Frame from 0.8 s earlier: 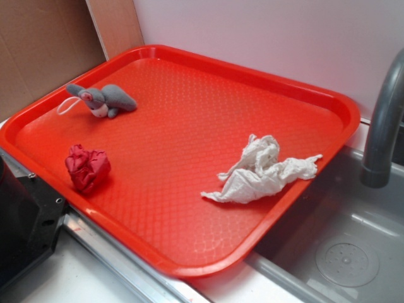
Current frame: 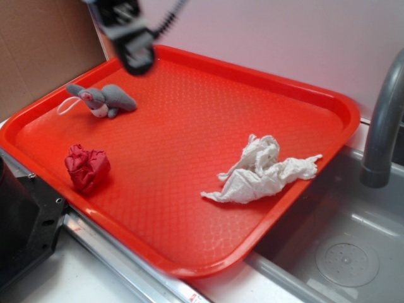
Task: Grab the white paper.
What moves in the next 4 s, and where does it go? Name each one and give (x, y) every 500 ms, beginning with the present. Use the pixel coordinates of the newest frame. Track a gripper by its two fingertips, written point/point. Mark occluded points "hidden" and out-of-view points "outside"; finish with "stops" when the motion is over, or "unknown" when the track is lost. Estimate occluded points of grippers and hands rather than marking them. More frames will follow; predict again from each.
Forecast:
crumpled white paper: (260, 174) (260, 174) (260, 174) (260, 174) (260, 174) (260, 174) (262, 174) (266, 175) (272, 174)
robot's right gripper: (123, 31)/(145, 58) (163, 45)/(180, 75) (181, 55)/(192, 87) (231, 108)/(230, 147) (243, 164)/(229, 208) (238, 159)/(232, 201) (238, 170)/(231, 213) (246, 184)/(242, 207) (247, 188)/(245, 200)

